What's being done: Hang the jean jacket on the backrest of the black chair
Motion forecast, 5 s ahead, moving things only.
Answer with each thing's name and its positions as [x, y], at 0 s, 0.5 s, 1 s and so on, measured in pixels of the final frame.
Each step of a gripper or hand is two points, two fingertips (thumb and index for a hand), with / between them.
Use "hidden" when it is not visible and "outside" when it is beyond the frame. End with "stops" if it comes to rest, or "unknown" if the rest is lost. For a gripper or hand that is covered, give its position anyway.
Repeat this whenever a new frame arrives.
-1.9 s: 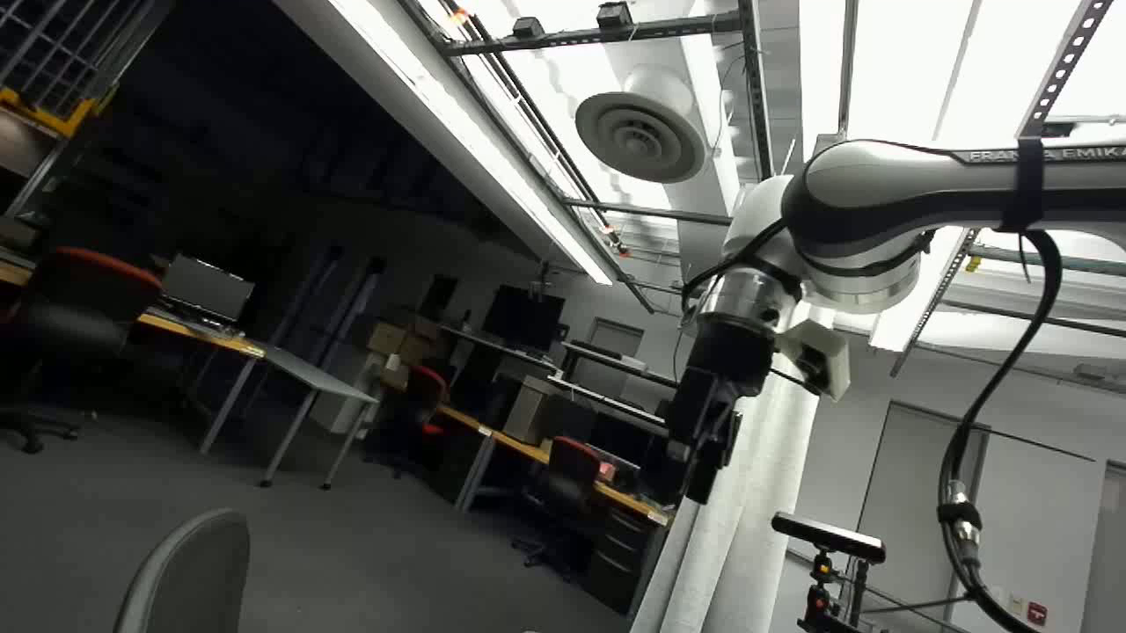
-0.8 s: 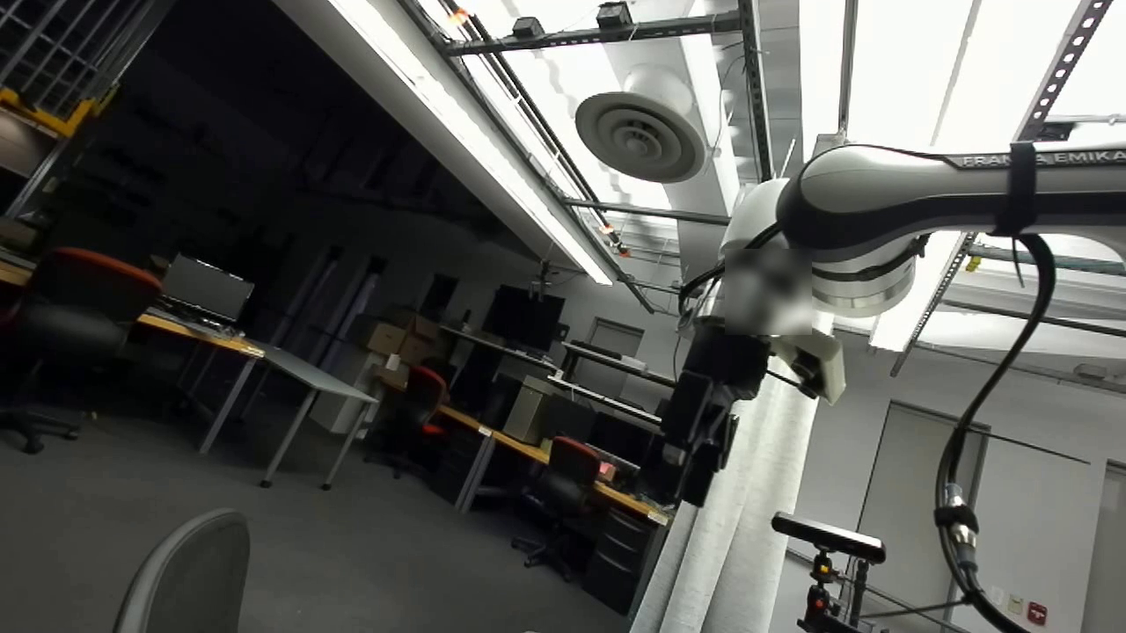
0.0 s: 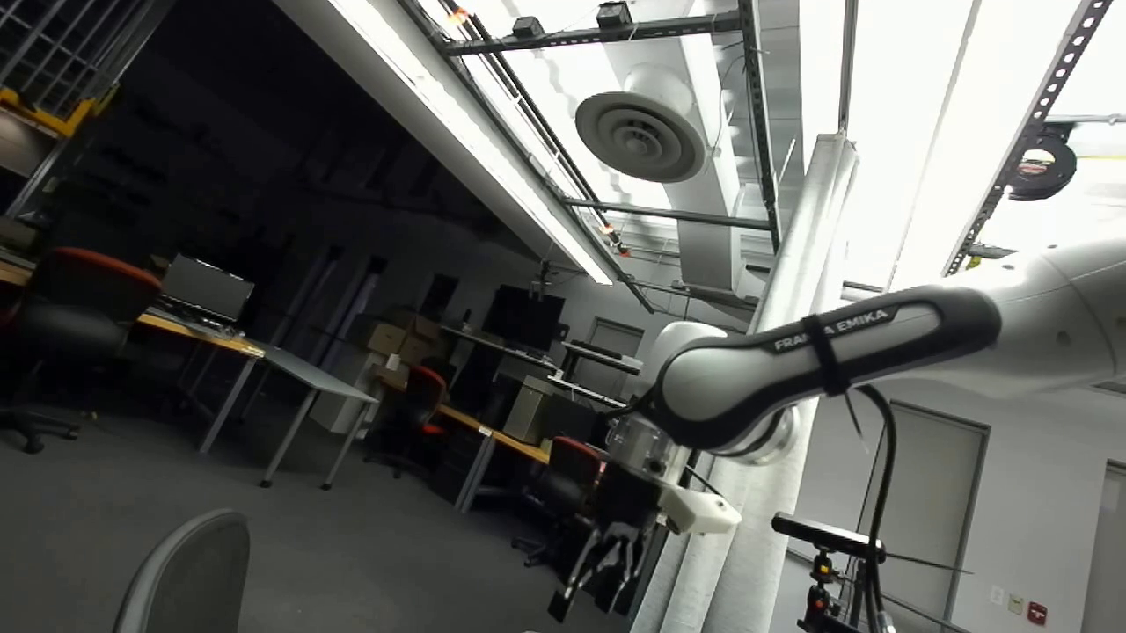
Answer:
gripper: [601, 605]/[559, 615] outside outside outside outside outside outside outside outside outside outside

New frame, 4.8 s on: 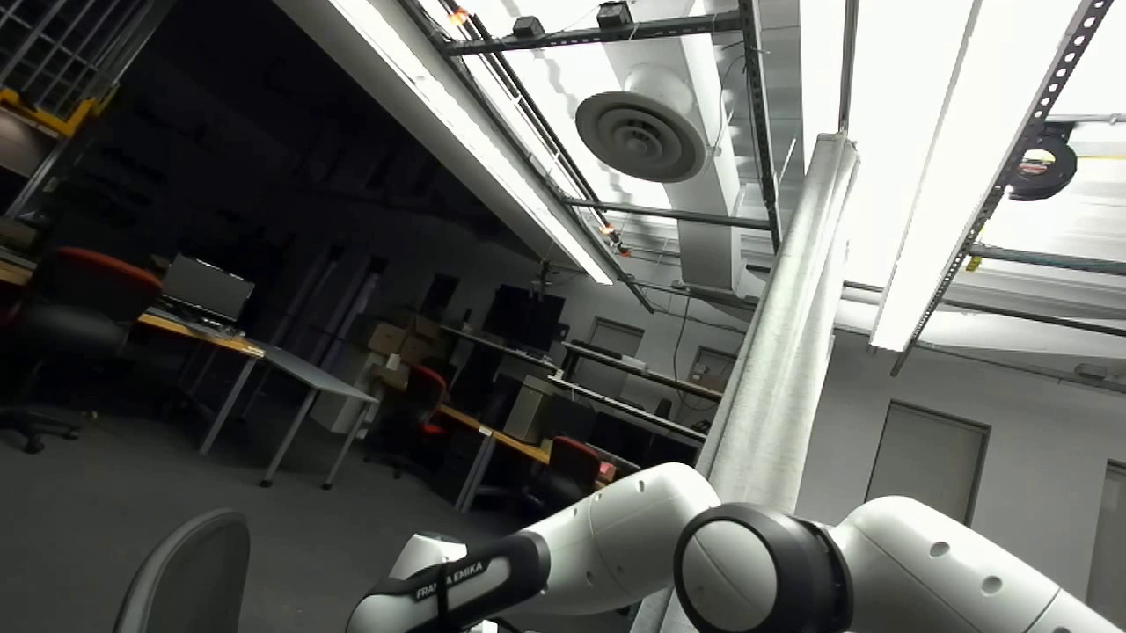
blue jean jacket: hidden hidden hidden [306, 628] [315, 595] [327, 553] [314, 513] [291, 483] [261, 462] [218, 419] [191, 464]
human hand: outside outside outside outside outside outside outside outside [1107, 318]/[1103, 332] [1117, 278]/[1119, 291] [1111, 282]/[1112, 301]
gripper: outside outside outside outside [332, 566]/[328, 566] [355, 473]/[352, 472] [361, 383]/[358, 382] [325, 326]/[322, 324] [269, 294]/[264, 292] [205, 206]/[200, 203] [150, 141]/[145, 137]

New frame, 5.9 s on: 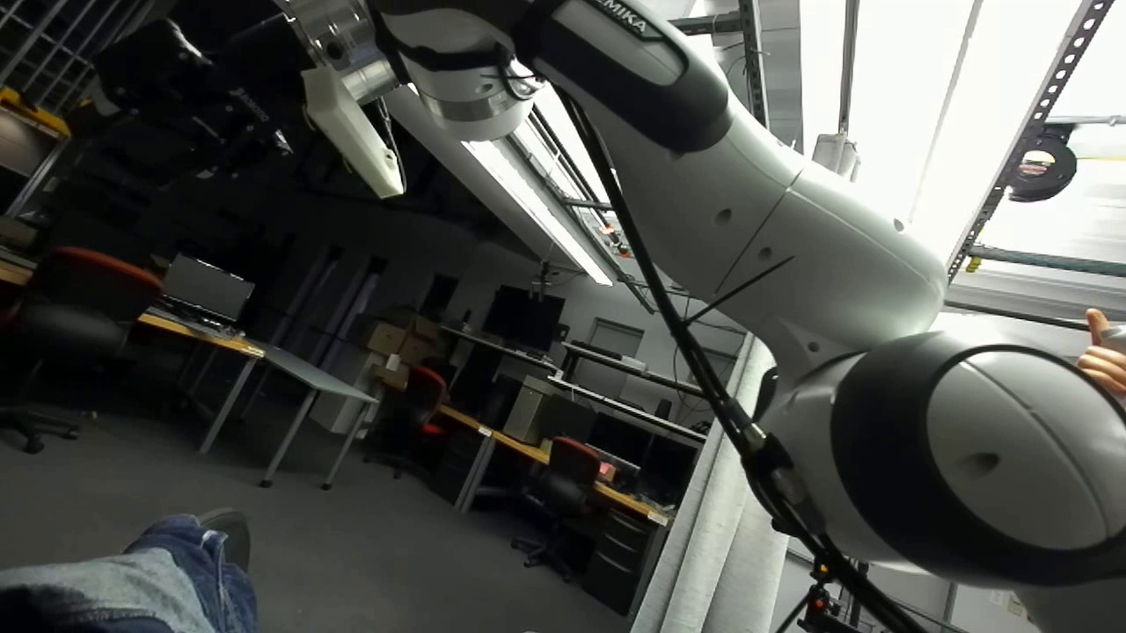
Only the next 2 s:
gripper: [163, 179]/[85, 134] [240, 226]/[162, 186] [346, 272]/[294, 243] [390, 288]/[350, 266] [404, 312]/[367, 294]

